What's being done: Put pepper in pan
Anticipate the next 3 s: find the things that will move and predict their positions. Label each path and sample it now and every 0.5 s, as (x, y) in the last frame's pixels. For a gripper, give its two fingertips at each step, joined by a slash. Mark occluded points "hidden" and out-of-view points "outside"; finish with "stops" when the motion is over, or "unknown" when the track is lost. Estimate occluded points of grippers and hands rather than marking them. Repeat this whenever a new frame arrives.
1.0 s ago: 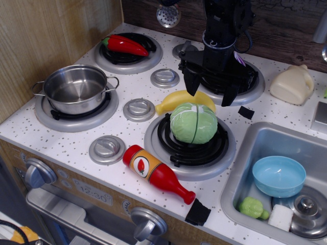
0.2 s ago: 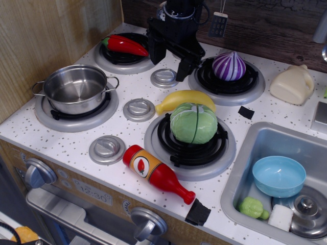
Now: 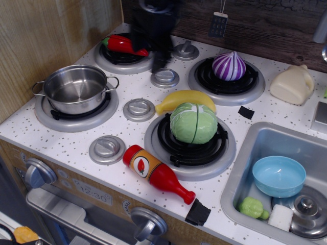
red chili pepper: (125, 45) (125, 45) (125, 45) (125, 42) (123, 40) (115, 39) (106, 32)
black robot gripper: (136, 51)/(155, 71) (120, 43)/(130, 67) (122, 41)/(123, 56) (122, 39)/(124, 53) (120, 37)/(123, 51) (115, 36)/(117, 49) (108, 29)/(108, 42)

